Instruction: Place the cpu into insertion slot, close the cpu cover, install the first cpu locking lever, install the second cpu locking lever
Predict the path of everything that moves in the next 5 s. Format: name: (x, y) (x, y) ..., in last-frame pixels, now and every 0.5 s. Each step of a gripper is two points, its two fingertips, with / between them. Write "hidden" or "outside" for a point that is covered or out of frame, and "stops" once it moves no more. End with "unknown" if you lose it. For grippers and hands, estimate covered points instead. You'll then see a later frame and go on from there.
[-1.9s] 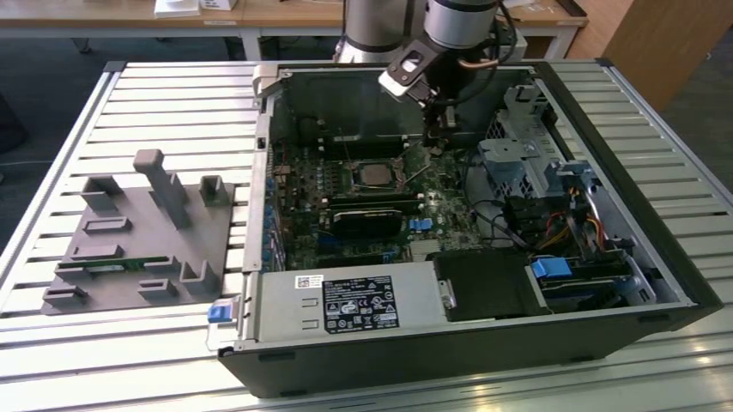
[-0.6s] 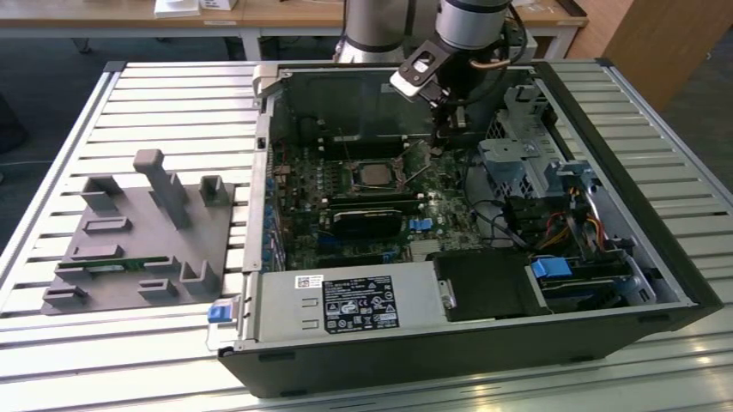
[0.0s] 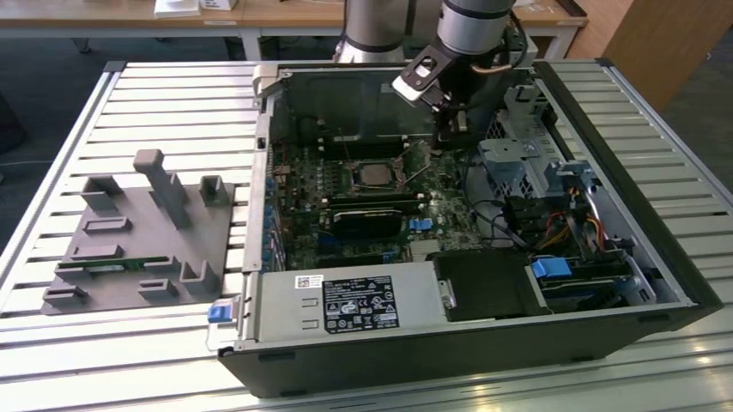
metal CPU socket cover: (411, 164) (410, 163) (408, 162) (404, 160) (397, 164) (390, 167) (383, 170) (378, 173) stops
gripper: (438, 153)/(438, 152) (436, 156)/(436, 156) (427, 157)/(427, 157) (418, 159)/(418, 158) (410, 160)/(410, 159) (404, 162)/(404, 161) (401, 164)/(401, 163) (397, 166)/(397, 165) (394, 166)/(394, 165) (390, 166)/(390, 165) (385, 166)/(385, 166)

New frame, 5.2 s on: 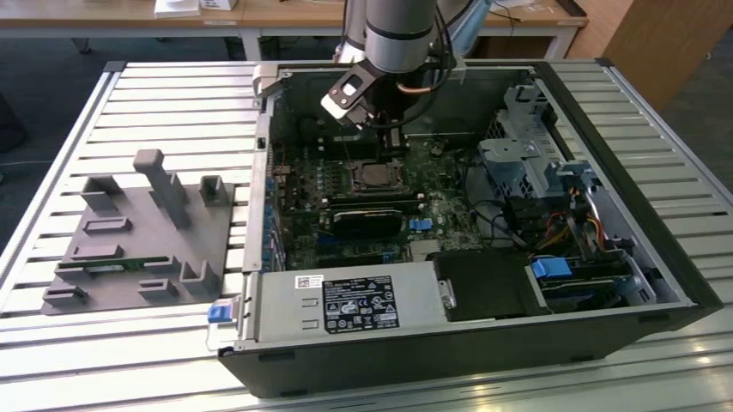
gripper: (384, 166)/(384, 166) (381, 167)/(381, 166) (380, 167)/(380, 166) (380, 166)/(380, 166) (380, 165)/(380, 164) (381, 163)/(380, 162) (381, 158)/(381, 157) (382, 151)/(382, 150) stops

